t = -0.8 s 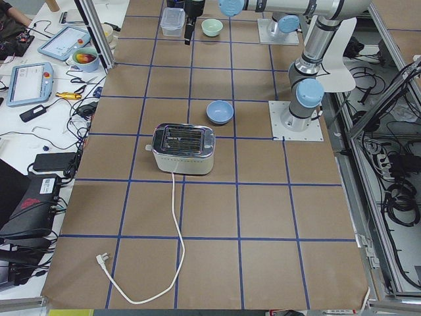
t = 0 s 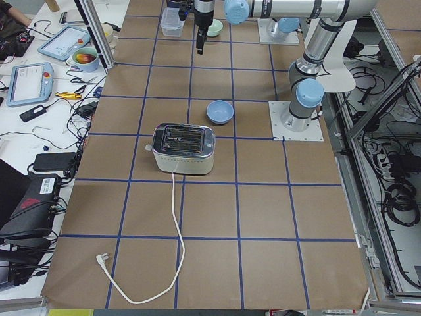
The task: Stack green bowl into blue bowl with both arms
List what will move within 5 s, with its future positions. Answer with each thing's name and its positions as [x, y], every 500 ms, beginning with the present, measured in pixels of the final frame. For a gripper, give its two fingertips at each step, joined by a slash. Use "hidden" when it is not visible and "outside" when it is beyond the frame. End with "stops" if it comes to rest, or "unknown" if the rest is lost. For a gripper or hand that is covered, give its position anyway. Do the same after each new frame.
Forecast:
blue bowl: [220, 112] [220, 112] [220, 112] [220, 113] [220, 113] [212, 97] [206, 83] [204, 73] [202, 65] stops
green bowl: [212, 27] [212, 27] [212, 27] [212, 27] [212, 27] hidden hidden hidden hidden [211, 26] [201, 23]
left gripper: [200, 54]/[200, 49] [211, 89]/[210, 83] [216, 103]/[216, 98] [218, 104]/[217, 101] [219, 105]/[219, 103] [211, 88]/[211, 86] [205, 75]/[205, 73] [201, 65]/[201, 63] [198, 55]/[198, 53] [191, 43]/[194, 39] [191, 43]/[192, 39]
right gripper: outside outside outside outside outside outside outside outside [213, 21]/[213, 18] [212, 20]/[212, 18] [202, 17]/[202, 15]

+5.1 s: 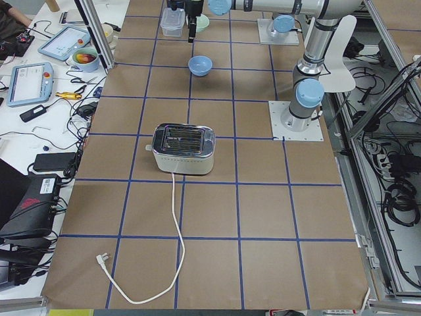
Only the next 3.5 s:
green bowl: [199, 23] [202, 39] [201, 49] [200, 57] [200, 63] stops
right gripper: [201, 17]/[201, 15] [203, 33]/[203, 31] [203, 42]/[203, 40] [203, 50]/[203, 47] [203, 55]/[203, 51] outside outside outside

